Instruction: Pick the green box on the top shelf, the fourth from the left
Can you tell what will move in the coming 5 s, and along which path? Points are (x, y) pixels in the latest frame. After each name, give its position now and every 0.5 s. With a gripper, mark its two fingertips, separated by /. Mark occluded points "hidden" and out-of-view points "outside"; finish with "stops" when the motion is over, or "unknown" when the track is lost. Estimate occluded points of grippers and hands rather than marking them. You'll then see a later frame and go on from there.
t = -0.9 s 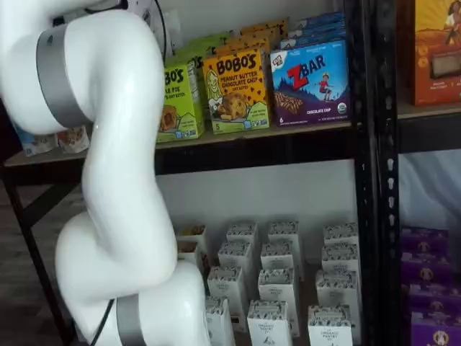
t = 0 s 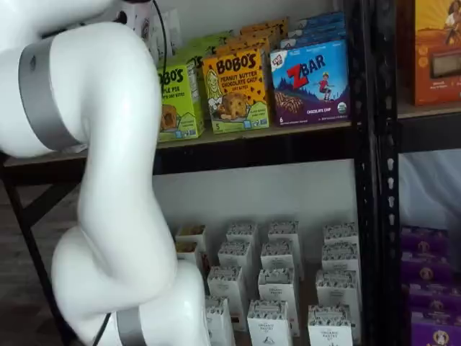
robot gripper: (128, 90)/(140, 77) (128, 91)/(140, 78) (127, 93)/(140, 80) (127, 93)/(140, 80) (131, 90)/(144, 77) (135, 86)/(147, 73) (140, 82)/(152, 69) (145, 78)/(157, 66) (151, 76)/(162, 63) (155, 76)/(164, 64) (158, 77)/(166, 66)

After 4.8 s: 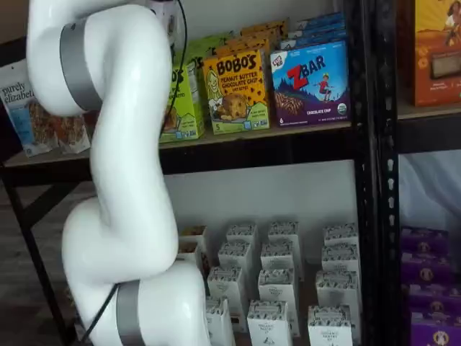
robot gripper: (157, 76)/(166, 65) (159, 78)/(167, 67) (160, 80)/(168, 69) (161, 81)/(168, 71) (162, 82)/(168, 73) (162, 83)/(168, 75) (163, 82)/(168, 77) (163, 81)/(168, 77) (162, 81)/(167, 76) (161, 80)/(166, 76) (157, 78)/(162, 74)

